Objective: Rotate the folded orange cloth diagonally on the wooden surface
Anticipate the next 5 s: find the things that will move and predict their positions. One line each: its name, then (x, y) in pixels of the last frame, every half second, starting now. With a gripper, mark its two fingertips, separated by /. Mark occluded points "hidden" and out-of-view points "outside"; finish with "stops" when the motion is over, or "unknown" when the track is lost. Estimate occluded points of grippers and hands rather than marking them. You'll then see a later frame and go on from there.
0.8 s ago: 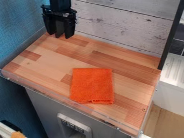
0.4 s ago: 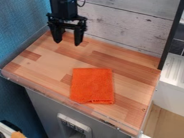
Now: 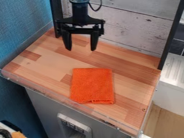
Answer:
folded orange cloth: (92, 86) (92, 86) (92, 86) (92, 86) (92, 86) (94, 87) (97, 88) (103, 90) (109, 91) (113, 92) (113, 92)
black robot gripper: (70, 50)/(93, 51) (79, 60)/(98, 58) (88, 70)/(99, 68) (92, 80)/(96, 79) (91, 85)/(95, 84) (94, 88)/(98, 87) (97, 90)/(102, 90) (103, 92)/(107, 93) (107, 92)/(113, 93) (112, 82)/(124, 86) (113, 65)/(133, 72)

